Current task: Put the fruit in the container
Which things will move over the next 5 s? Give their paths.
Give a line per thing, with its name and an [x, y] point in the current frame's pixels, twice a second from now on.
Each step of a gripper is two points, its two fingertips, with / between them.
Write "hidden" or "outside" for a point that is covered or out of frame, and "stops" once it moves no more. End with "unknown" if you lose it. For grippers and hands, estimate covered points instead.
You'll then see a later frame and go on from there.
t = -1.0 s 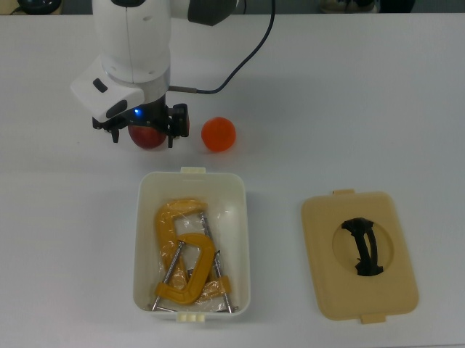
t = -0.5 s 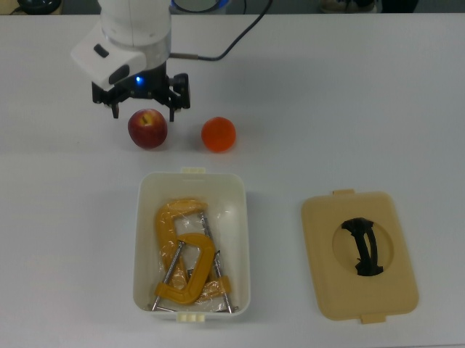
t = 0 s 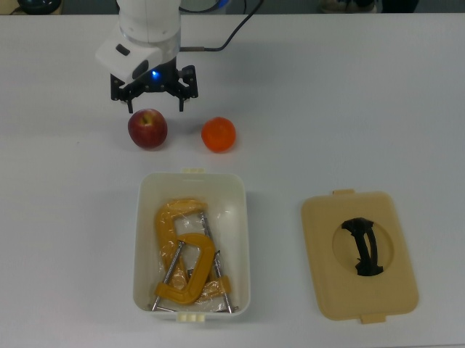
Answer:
red apple: [147, 129] [147, 129] [142, 130] [141, 138] [156, 162] [180, 202] [185, 215] stops
orange: [219, 134] [219, 134] [219, 134] [219, 134] [219, 134] [219, 134] [219, 134] [219, 134] [219, 134] [217, 136] [217, 146]
gripper: [133, 110]/[179, 109] [131, 120]/[173, 117] [122, 127]/[162, 123] [119, 136]/[158, 134] [129, 156]/[175, 156] [157, 193]/[206, 194] [157, 143]/[207, 142] [181, 123]/[225, 116] [191, 129]/[231, 121] [200, 135]/[230, 128] [198, 145]/[232, 140]

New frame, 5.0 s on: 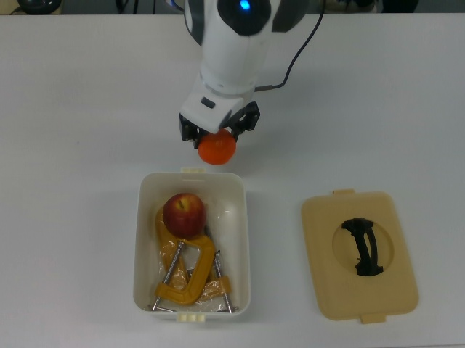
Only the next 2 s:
orange: [217, 146] [198, 171] [215, 204] [224, 220] [224, 220]
gripper: [198, 145]/[232, 140] [178, 167]/[219, 166] [170, 182]/[220, 183] [149, 142]/[199, 145] [142, 126]/[192, 128]

